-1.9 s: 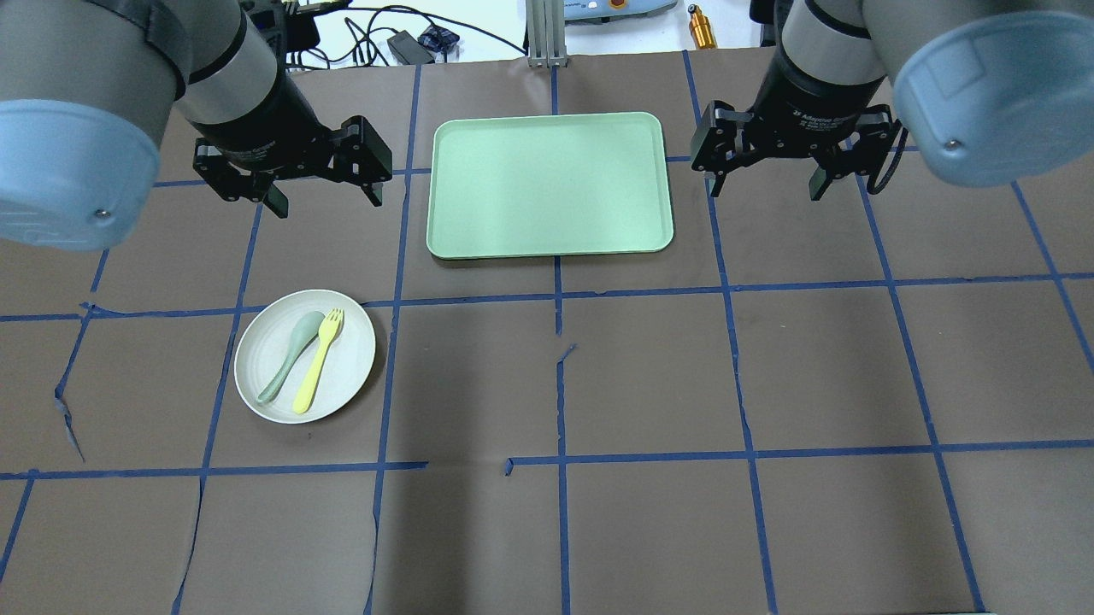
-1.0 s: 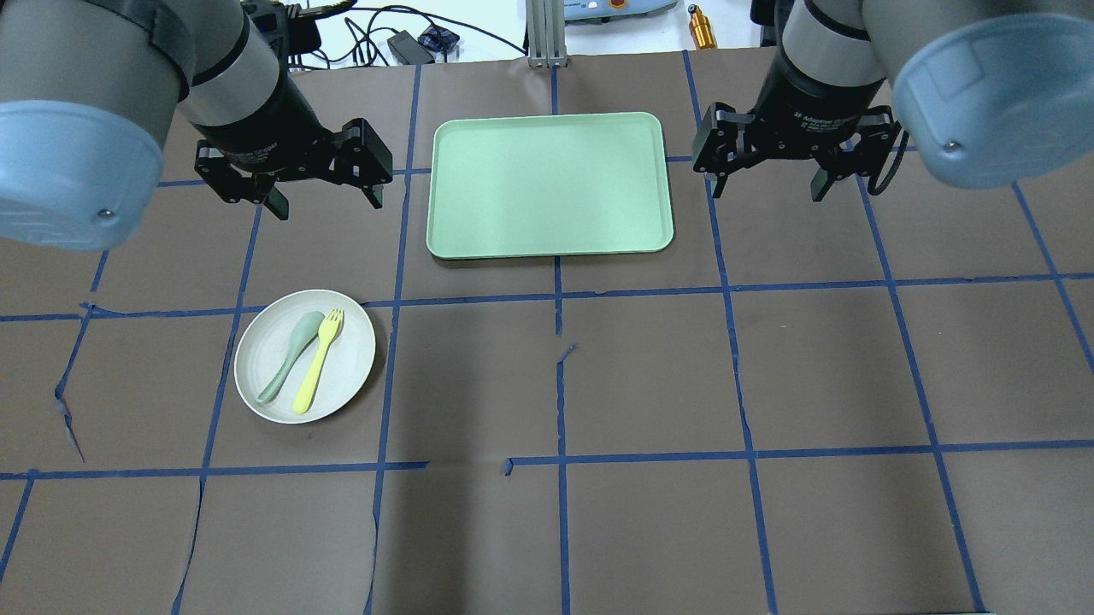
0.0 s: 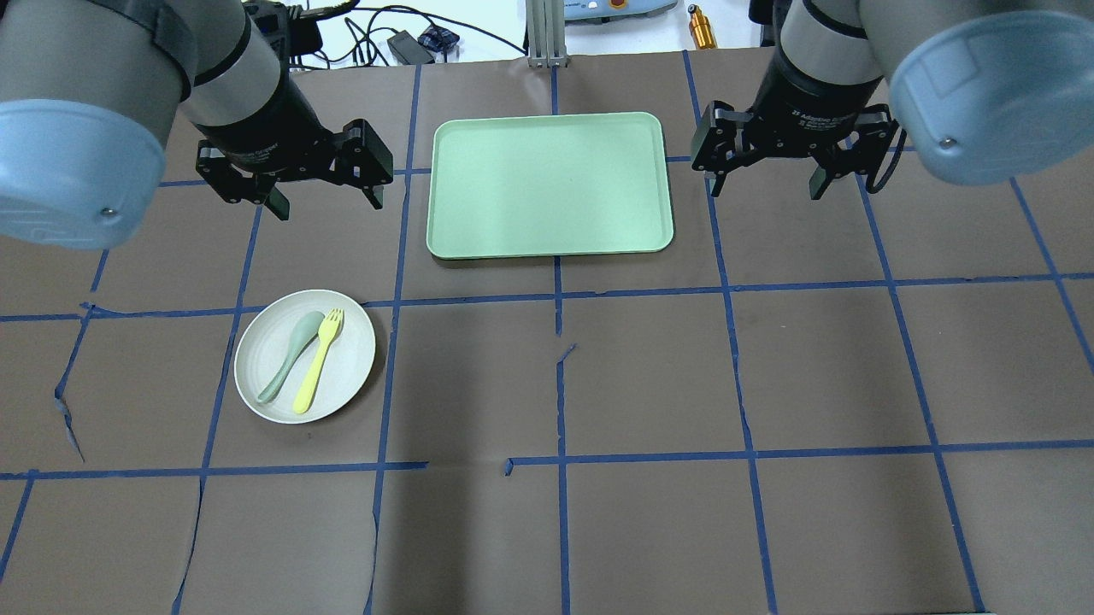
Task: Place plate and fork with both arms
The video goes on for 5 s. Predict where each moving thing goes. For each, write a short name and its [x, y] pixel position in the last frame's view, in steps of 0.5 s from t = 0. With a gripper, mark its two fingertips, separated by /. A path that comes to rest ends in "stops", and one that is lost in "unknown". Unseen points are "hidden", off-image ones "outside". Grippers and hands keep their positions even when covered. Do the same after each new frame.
white round plate: [304, 355] [304, 355] [304, 355] [304, 355] [307, 352] [325, 331] [360, 293] [456, 195] [533, 174] [562, 179] [574, 180]
yellow plastic fork: [318, 360] [318, 360] [318, 360] [318, 360] [320, 358] [338, 336] [372, 298] [466, 200] [540, 179] [568, 184] [581, 186]
pale green spoon: [291, 355] [291, 355] [291, 355] [291, 355] [293, 352] [309, 331] [342, 294] [439, 202] [515, 181] [543, 186] [556, 188]
robot's left gripper: [291, 213]/[376, 201] [290, 212]/[376, 201] [264, 236]/[344, 229] [219, 323]/[278, 324] [218, 358]/[264, 358] [248, 353]/[254, 353] [290, 292]/[293, 291] [393, 209]/[395, 207] [476, 186]/[479, 185] [505, 192]/[508, 191] [516, 196]/[518, 195]

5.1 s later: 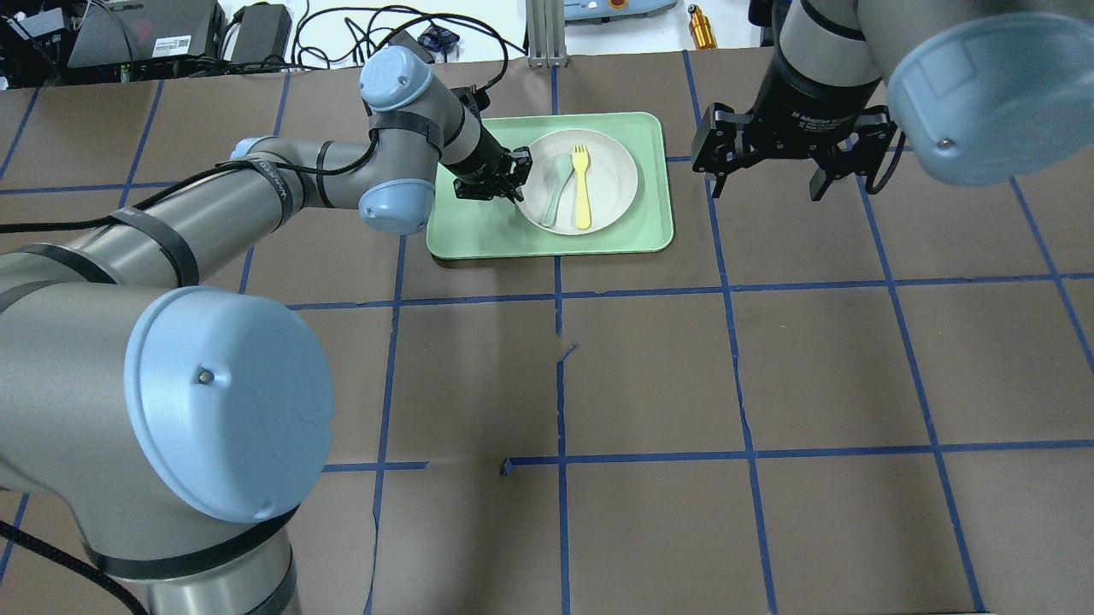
robot's left gripper: [516, 197]/[518, 195] [494, 193]/[522, 181] [426, 171]/[482, 156] [375, 138]/[447, 126] [325, 177]/[413, 170] [318, 203]/[406, 196] [320, 207]/[407, 200] [324, 215]/[410, 208] stops
robot's right gripper: [720, 189]/[811, 192] [720, 189]/[811, 192] [720, 190]/[811, 193] [722, 191]/[813, 193] [722, 188]/[813, 190] [725, 187]/[814, 187] [640, 167]/[708, 165] [586, 168]/[642, 168] [571, 185]/[614, 186] [572, 198]/[605, 199] [578, 203]/[599, 203]

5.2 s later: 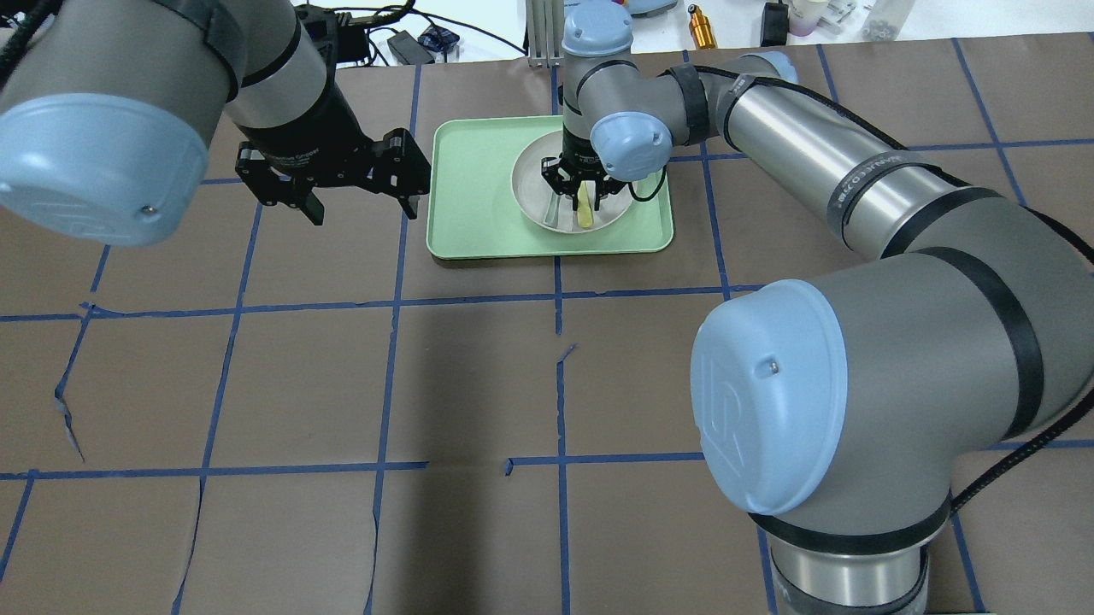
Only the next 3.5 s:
yellow plastic fork: [581, 186] [586, 176] [634, 159] [646, 165] [648, 176] stops
robot's right gripper: [579, 203]/[598, 203] [583, 196]/[596, 196] [628, 169]/[643, 168] [651, 196]/[665, 195] [641, 194]/[672, 192] [642, 173]/[703, 167] [680, 156]/[760, 151] [707, 197]/[798, 194]

